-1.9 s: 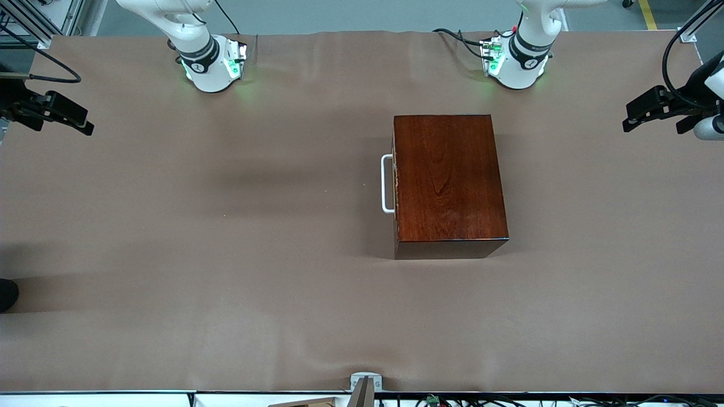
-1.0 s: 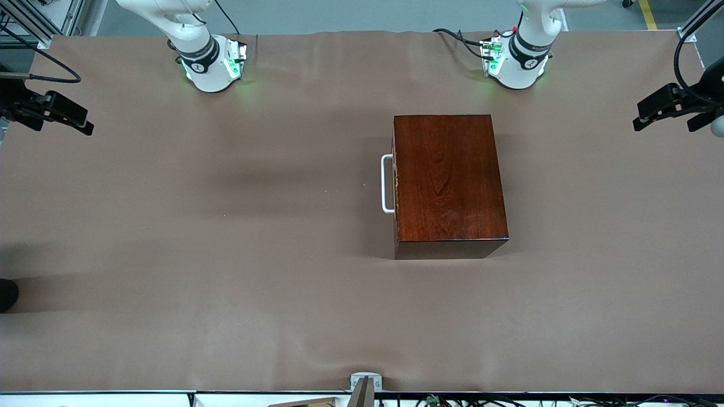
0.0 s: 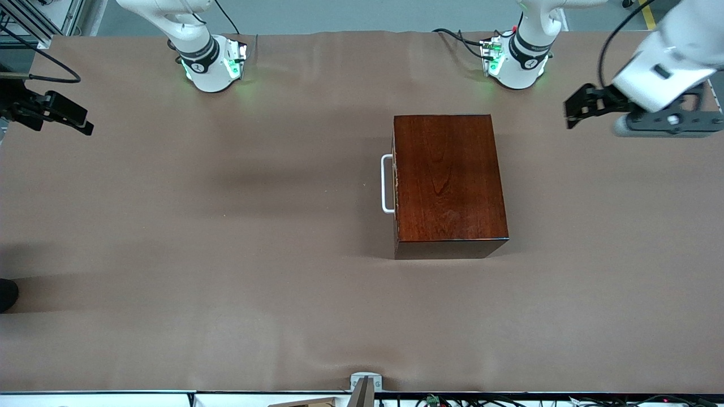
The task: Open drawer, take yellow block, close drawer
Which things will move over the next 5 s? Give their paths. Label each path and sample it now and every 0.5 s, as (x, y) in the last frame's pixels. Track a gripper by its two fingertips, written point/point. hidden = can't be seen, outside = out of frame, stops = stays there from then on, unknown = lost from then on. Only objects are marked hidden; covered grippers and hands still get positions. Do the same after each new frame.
wooden drawer with white handle: (441, 184) (441, 184) (441, 184) (441, 184) (441, 184) (441, 184) (440, 184) (430, 185) (423, 185) (406, 185) (396, 185)
yellow block: hidden hidden hidden hidden hidden hidden hidden hidden (399, 181) (383, 181) (372, 181)
robot's left gripper: (568, 125)/(618, 126) (490, 143)/(536, 142) (380, 161)/(419, 156) (350, 172)/(382, 166) (358, 179)/(388, 176) (356, 180)/(386, 177) (354, 184)/(384, 180) (344, 186)/(374, 182) (335, 189)/(365, 183) (325, 189)/(356, 183) (305, 184)/(336, 180)

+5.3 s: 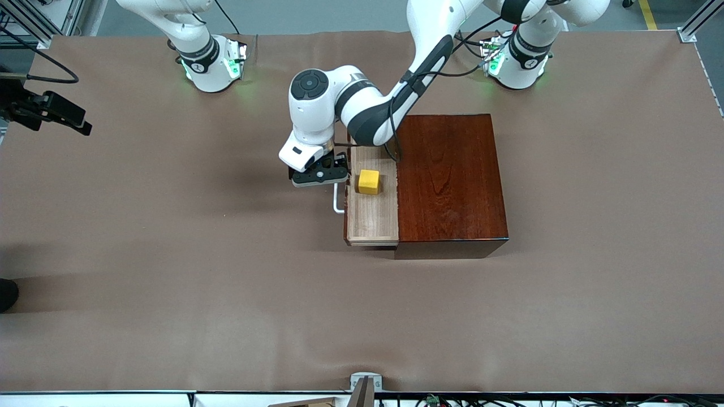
robot's left gripper: (303, 183)/(335, 179) (305, 165)/(341, 159) (405, 150)/(449, 139) (551, 156)/(600, 151) (613, 154)/(659, 149) (622, 147)/(668, 142) (609, 132)/(657, 129) (610, 117)/(658, 113) (619, 112)/(668, 108) (616, 117)/(663, 113) (607, 117)/(655, 114)
robot's right gripper: (41, 126)/(88, 131) (45, 128)/(92, 132) (58, 140)/(108, 142) (72, 147)/(121, 148) (95, 161)/(139, 169) (165, 153)/(202, 168) (246, 145)/(276, 168) (320, 143)/(339, 173) (347, 152)/(356, 184) (363, 160)/(367, 192) (367, 159)/(371, 190)

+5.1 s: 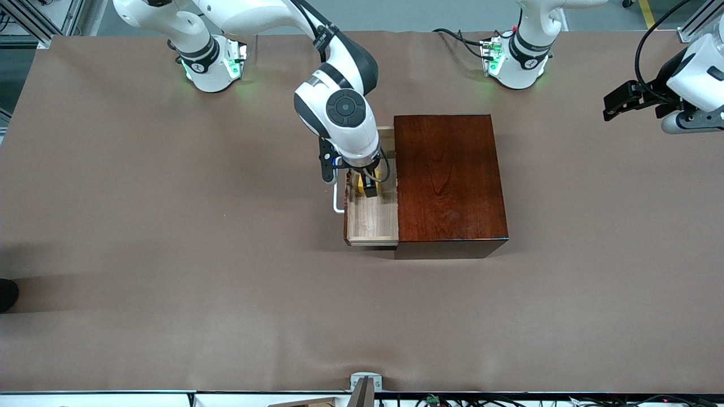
yellow block: (369, 181) (369, 181) (370, 182) (361, 184) (331, 191) (273, 213) (219, 215) (197, 214) (173, 216) stops
robot's left gripper: (607, 117)/(655, 114) (607, 117)/(655, 114) (607, 117)/(655, 114) (607, 117)/(655, 114) (607, 117)/(655, 114) (608, 117)/(656, 114) (613, 116)/(662, 113) (603, 116)/(653, 114) (512, 135)/(558, 133) (411, 155)/(452, 144) (374, 164)/(409, 149)
robot's right gripper: (368, 159)/(372, 190) (370, 164)/(374, 190) (373, 171)/(376, 189) (372, 170)/(374, 189) (339, 176)/(345, 195) (269, 200)/(282, 217) (213, 205)/(230, 217) (188, 204)/(205, 211) (165, 211)/(183, 211) (157, 212)/(173, 210) (158, 211)/(176, 210)

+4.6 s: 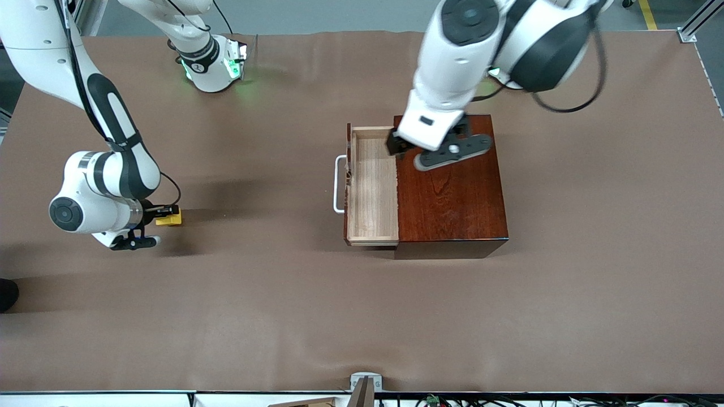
wooden drawer with white handle: (394, 185) (394, 185) (394, 185) (394, 185) (394, 185) (394, 185) (394, 185) (402, 185) (414, 185) (438, 184) (441, 184)
robot's left gripper: (400, 156)/(439, 145) (370, 165)/(405, 149) (358, 172)/(391, 155) (334, 180)/(363, 160) (306, 188)/(329, 167) (300, 194)/(318, 172) (310, 201)/(326, 178) (320, 202)/(333, 177) (338, 205)/(349, 178) (371, 205)/(378, 176) (373, 204)/(380, 175)
robot's right gripper: (158, 211)/(175, 210) (157, 211)/(178, 209) (134, 211)/(164, 208) (86, 193)/(123, 187) (55, 159)/(97, 150) (45, 124)/(95, 116) (55, 126)/(104, 119) stops

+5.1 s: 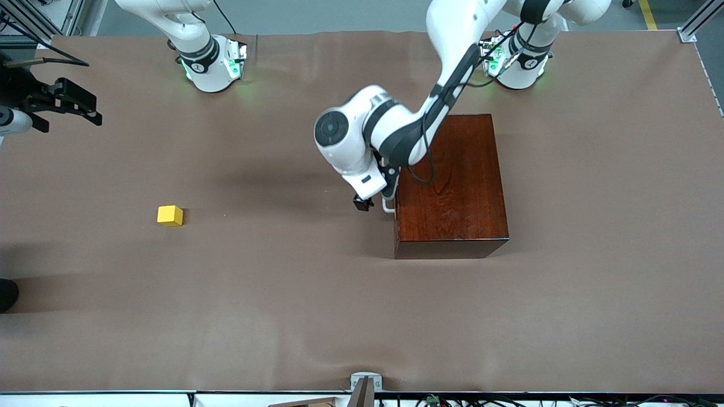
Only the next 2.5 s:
robot's left gripper: (371, 204)/(378, 174) (403, 168)/(420, 133) (546, 144)/(584, 117) (652, 140)/(700, 131) (631, 131)/(682, 132) (613, 119)/(663, 121)

